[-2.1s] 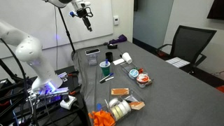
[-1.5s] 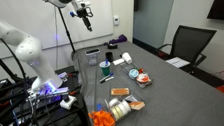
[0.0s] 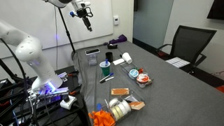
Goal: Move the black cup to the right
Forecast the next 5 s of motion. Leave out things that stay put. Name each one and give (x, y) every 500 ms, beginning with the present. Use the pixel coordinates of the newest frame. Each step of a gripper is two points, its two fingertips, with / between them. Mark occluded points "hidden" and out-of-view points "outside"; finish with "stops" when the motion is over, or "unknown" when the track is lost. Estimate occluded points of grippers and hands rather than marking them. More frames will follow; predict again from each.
gripper: (91, 30)/(89, 30) (91, 30)/(89, 30) (91, 30)/(89, 30) (91, 30)/(89, 30) (91, 30)/(89, 30) (91, 30)/(89, 30) (91, 30)/(89, 30) (91, 30)/(89, 30) (91, 30)/(89, 30) (92, 31)/(90, 30) (100, 35)/(95, 34)

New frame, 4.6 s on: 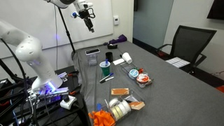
gripper: (93, 31)/(91, 31) (101, 35)/(95, 34) (102, 40)/(95, 39) (103, 40)/(95, 39) (105, 42)/(97, 41) (109, 49)/(101, 48) (110, 53)/(102, 51) (110, 55)/(103, 54) (111, 58)/(104, 57) stops

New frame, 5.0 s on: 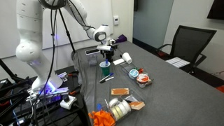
black cup: (109, 57) (109, 57) (109, 57) (109, 57) (108, 57) (106, 56) (103, 55) (99, 54) (95, 56) (96, 62) (97, 69)
gripper: (111, 58)/(104, 57) (110, 60)/(103, 59) (109, 62)/(105, 61) (108, 62)/(107, 62) (107, 62)/(106, 62) (105, 61)/(104, 61) (103, 59)/(101, 59) (99, 58)/(97, 58) (94, 60)/(92, 60) (96, 66)/(94, 66) (97, 74)/(95, 74)

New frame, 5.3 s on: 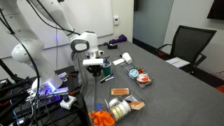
black cup: (97, 71) (97, 72) (97, 74) (97, 78) (98, 80) (99, 81) (102, 83) (105, 85) stops
gripper: (97, 76)/(95, 76) (98, 78)/(95, 78) (98, 79)/(95, 79) (99, 84)/(97, 85) (98, 86)/(96, 86) (99, 87)/(97, 87) (103, 92)/(101, 92) (107, 92)/(105, 92) (107, 93)/(104, 93) (110, 93)/(101, 93) (108, 91)/(97, 93)

